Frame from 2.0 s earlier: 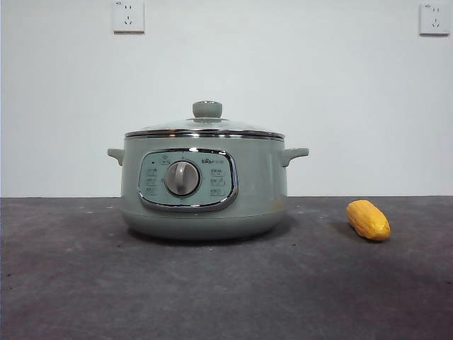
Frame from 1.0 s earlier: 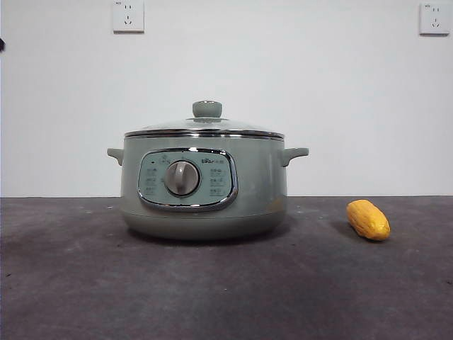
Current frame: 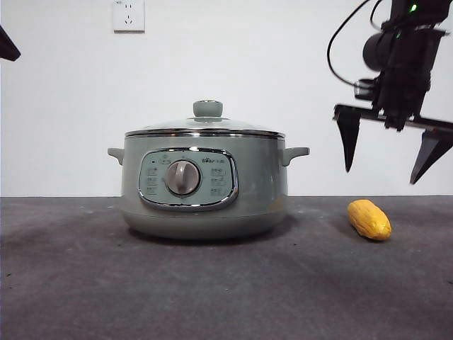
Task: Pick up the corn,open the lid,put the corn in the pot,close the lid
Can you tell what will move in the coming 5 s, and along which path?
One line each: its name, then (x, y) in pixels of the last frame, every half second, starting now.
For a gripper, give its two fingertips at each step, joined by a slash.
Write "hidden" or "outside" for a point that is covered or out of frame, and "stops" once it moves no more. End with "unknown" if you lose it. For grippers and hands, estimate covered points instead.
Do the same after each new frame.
yellow corn cob: (368, 220) (368, 220) (369, 220) (385, 221) (409, 128) (422, 46) (413, 38) (413, 38) (404, 37) (381, 34) (307, 48)
glass pot lid with green knob: (205, 125) (205, 125) (205, 125) (205, 125) (205, 125) (205, 125) (205, 125) (205, 125) (198, 116) (181, 95) (134, 88)
left gripper: (0, 65)/(20, 55) (0, 82)/(25, 73) (0, 83)/(26, 73) (0, 76)/(28, 66) (93, 55)/(114, 38) (154, 90)/(195, 71) (184, 118)/(227, 111) (193, 117)/(224, 114) (188, 106)/(214, 105) (171, 81)/(197, 80) (126, 71)/(153, 72)
right gripper: (348, 172)/(412, 184) (343, 209)/(409, 218) (352, 217)/(410, 220) (369, 228)/(405, 222) (390, 137)/(425, 127) (401, 58)/(438, 46) (389, 50)/(423, 38) (390, 50)/(423, 38) (381, 48)/(415, 37) (361, 42)/(394, 33) (289, 53)/(319, 50)

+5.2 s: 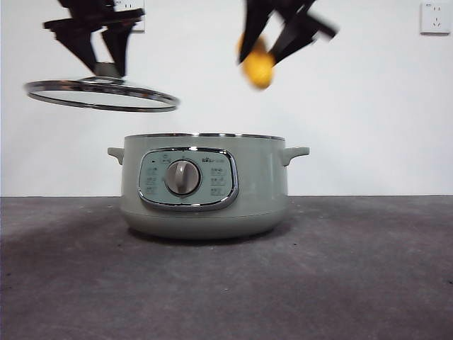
yellow corn cob: (256, 61) (217, 149) hidden hidden hidden hidden hidden hidden hidden hidden hidden
glass pot lid with green knob: (103, 92) (44, 80) (40, 80) (41, 79) (89, 76) (162, 71) (187, 79) (205, 116) (203, 123) stops
left gripper: (97, 74)/(123, 76) (37, 64)/(65, 66) (33, 64)/(61, 66) (35, 63)/(62, 65) (81, 59)/(109, 60) (151, 53)/(180, 53) (176, 61)/(205, 60) (196, 102)/(224, 101) (195, 114)/(222, 113) stops
right gripper: (239, 63)/(268, 66) (204, 153)/(230, 155) (194, 172)/(216, 176) (178, 173)/(225, 180) outside outside outside outside outside outside outside

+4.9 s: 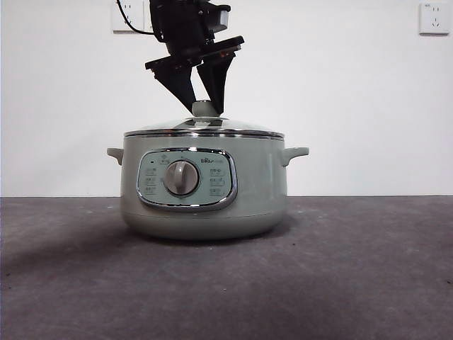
left gripper: (195, 115)/(222, 114) (194, 115)/(236, 110) outside outside outside outside outside outside outside outside outside

